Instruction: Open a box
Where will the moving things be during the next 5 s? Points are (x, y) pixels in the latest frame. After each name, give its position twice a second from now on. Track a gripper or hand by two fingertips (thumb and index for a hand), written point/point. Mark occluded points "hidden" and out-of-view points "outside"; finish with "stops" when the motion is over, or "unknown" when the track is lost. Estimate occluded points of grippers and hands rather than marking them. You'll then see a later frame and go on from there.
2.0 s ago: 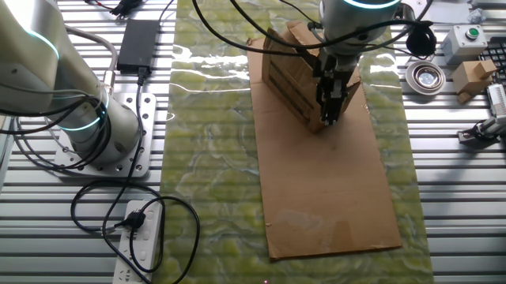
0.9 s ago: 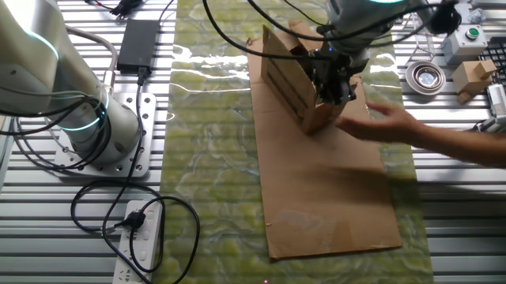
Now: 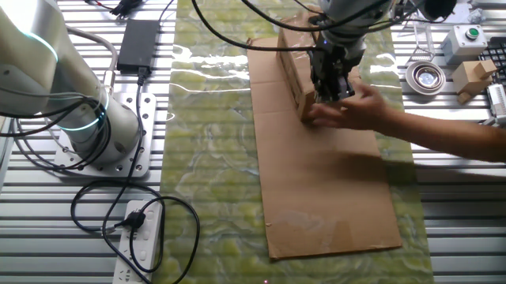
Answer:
human hand: (353, 82)/(313, 107) (367, 85)/(343, 99) (426, 113)/(411, 124) outside outside outside outside outside outside outside outside
gripper: (321, 99)/(321, 99) (320, 99)/(320, 99) (319, 98)/(319, 98) (323, 94)/(323, 94) (336, 81)/(336, 81) (350, 73)/(350, 73) (345, 79)/(345, 79) (340, 84)/(340, 84) stops

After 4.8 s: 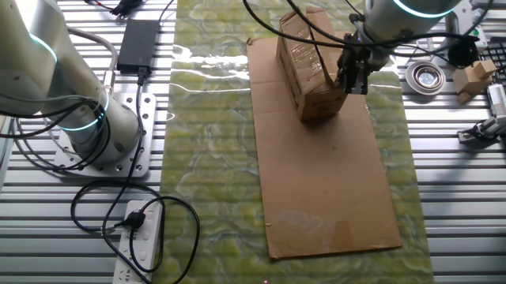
gripper: (340, 85)/(340, 85) (339, 85)/(339, 85) (339, 85)/(339, 85) (338, 85)/(338, 85) (333, 77)/(333, 77) (323, 66)/(323, 66) (305, 66)/(305, 66) (291, 75)/(291, 75) (286, 81)/(286, 81) (288, 85)/(288, 85) (287, 80)/(287, 80)

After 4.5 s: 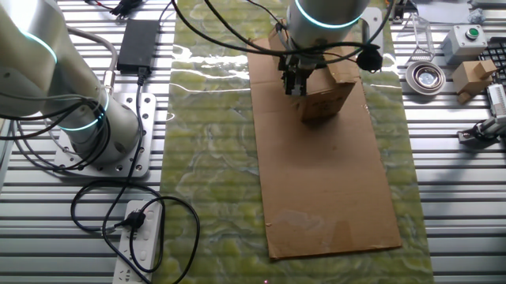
gripper: (288, 85)/(288, 85) (287, 80)/(287, 80) (291, 73)/(291, 73) (304, 73)/(304, 73) (319, 68)/(319, 68) (332, 60)/(332, 60) (344, 53)/(344, 53) (351, 55)/(351, 55) (353, 60)/(353, 60) stops

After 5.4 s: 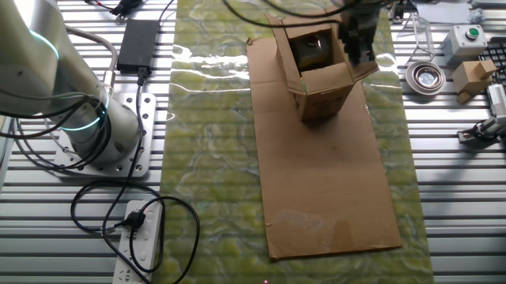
gripper: (353, 61)/(353, 61) (354, 63)/(354, 63) (353, 63)/(353, 63) (354, 60)/(354, 60) (353, 61)/(353, 61) (354, 59)/(354, 59) (362, 55)/(362, 55) (357, 59)/(357, 59) (349, 68)/(349, 68) (352, 68)/(352, 68) (354, 55)/(354, 55)

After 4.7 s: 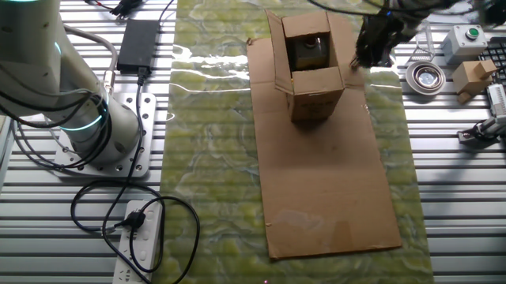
brown cardboard box: (314, 65) (315, 64) (315, 64) (317, 65) (319, 69) (319, 72) (319, 76) (318, 80) stops
gripper: (353, 67)/(353, 67) (353, 55)/(353, 55) (334, 56)/(334, 56) (321, 67)/(321, 67) (323, 74)/(323, 74) (326, 79)/(326, 79) (325, 81)/(325, 81) (324, 87)/(324, 87) (322, 94)/(322, 94) (316, 112)/(316, 112) (320, 118)/(320, 118)

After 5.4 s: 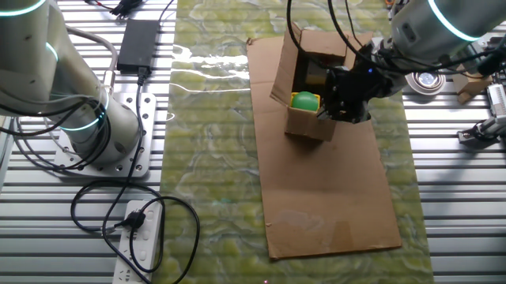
gripper: (321, 117)/(321, 117) (324, 114)/(324, 114) (327, 107)/(327, 107) (330, 91)/(330, 91) (328, 74)/(328, 74) (323, 63)/(323, 63) (325, 57)/(325, 57) (329, 51)/(329, 51) (329, 48)/(329, 48) (331, 42)/(331, 42) (334, 36)/(334, 36)

